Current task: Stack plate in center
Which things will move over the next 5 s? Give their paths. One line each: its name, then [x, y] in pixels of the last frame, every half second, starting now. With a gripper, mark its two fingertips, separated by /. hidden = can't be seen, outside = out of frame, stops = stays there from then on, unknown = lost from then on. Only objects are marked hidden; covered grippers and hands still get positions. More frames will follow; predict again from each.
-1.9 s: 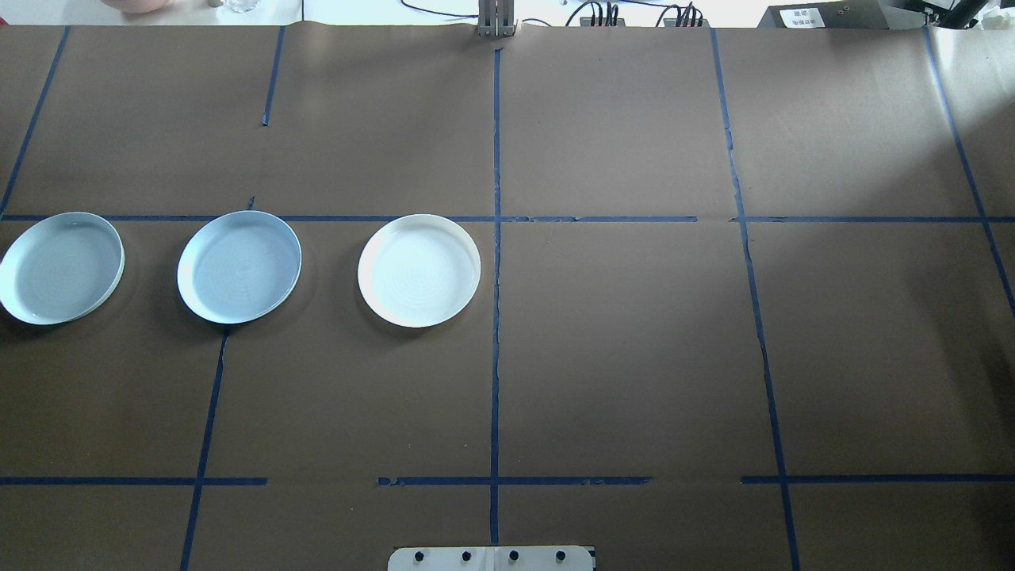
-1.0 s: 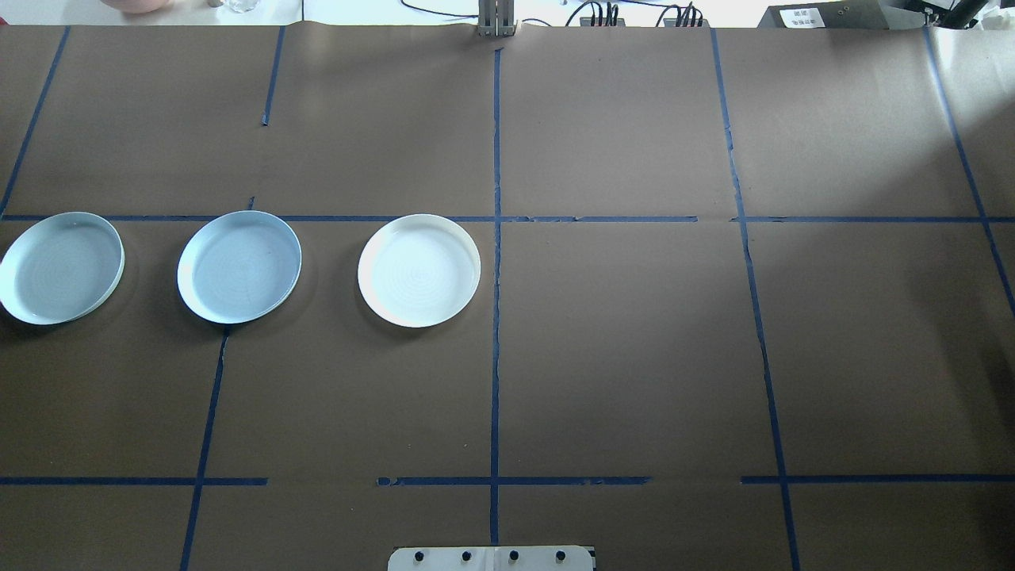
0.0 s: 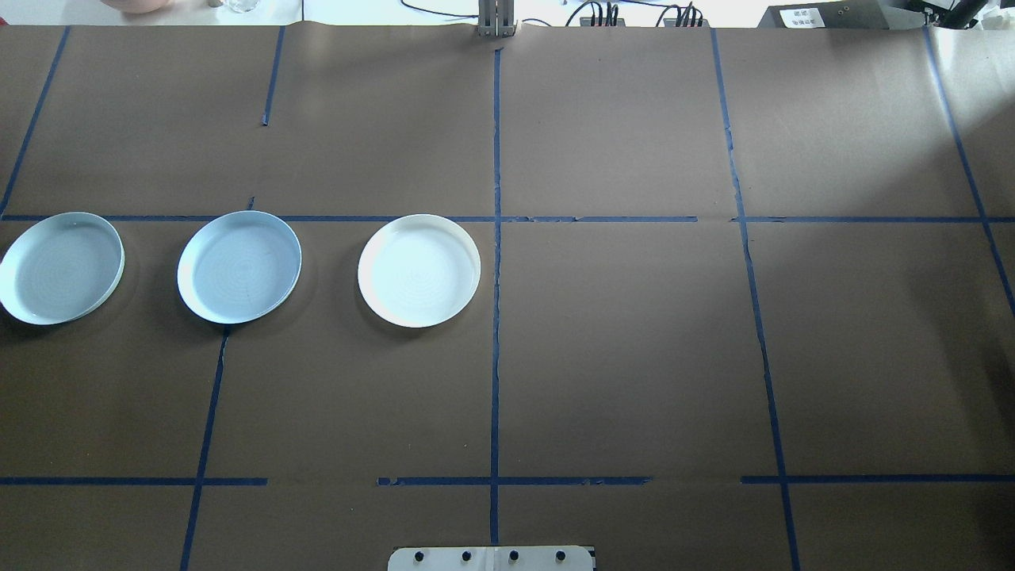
pale blue-green plate: [62, 268] [62, 268] [62, 268] [62, 268] [62, 268] [64, 271] [75, 268] [104, 257] [181, 267] [212, 268] [218, 259]
black gripper: outside outside outside [27, 252]/[0, 262] [28, 263]/[1, 269] [20, 265]/[8, 268] [23, 258]/[15, 261] [50, 247]/[44, 252] [127, 257]/[121, 262] [160, 259]/[152, 262] [166, 250]/[159, 253]

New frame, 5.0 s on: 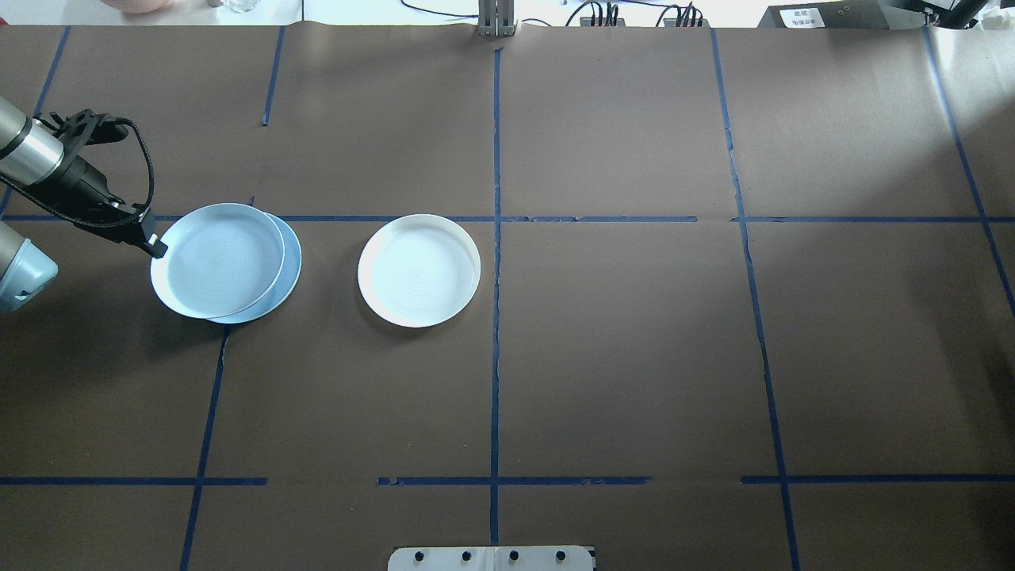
pale blue-green plate: [217, 260] [225, 255] [234, 263] stops
white plate: [419, 271] [419, 271] [419, 271] [419, 271] [419, 271] [419, 271] [419, 271] [419, 271] [419, 271] [423, 267] [359, 231]
black gripper: [165, 251]/[159, 254] [174, 245]/[165, 248] [186, 238]/[163, 242] [225, 226]/[191, 231] [300, 230]/[261, 237] [364, 256]/[324, 264] [377, 276]/[339, 284] [376, 275]/[343, 282] [375, 272]/[355, 277] [370, 270]/[363, 273] [301, 237]/[295, 240]

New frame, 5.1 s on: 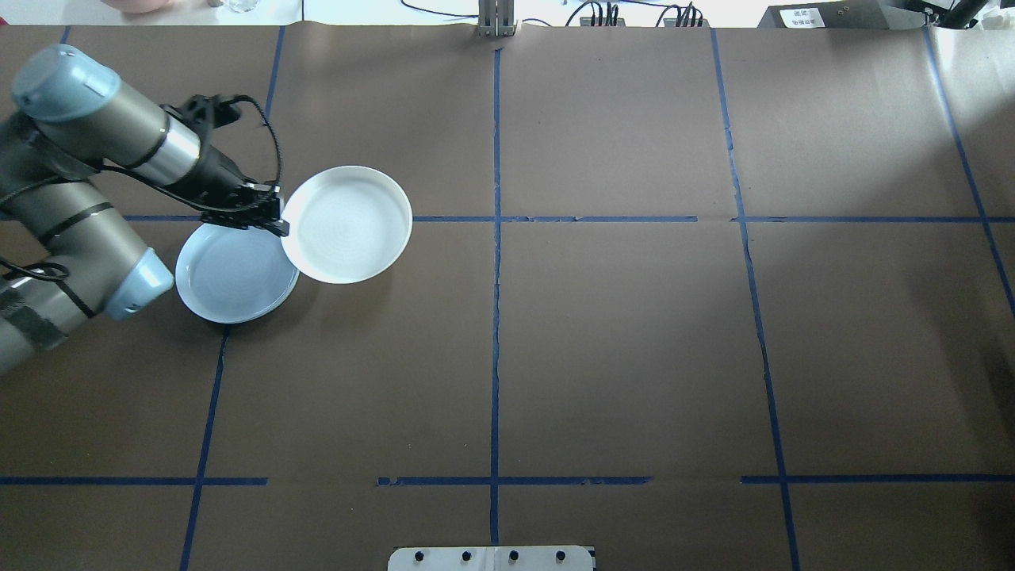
white plate: [346, 224] [261, 223] [232, 230] [237, 238] [235, 246] [226, 253] [228, 258] [235, 263] stops
black gripper: [287, 230]/[281, 233] [202, 227]/[196, 231] [175, 233]/[167, 237] [180, 240]/[173, 245] [178, 248]/[171, 253] [169, 255]/[161, 260] [151, 254]/[131, 259] [115, 247]/[73, 254] outside outside outside

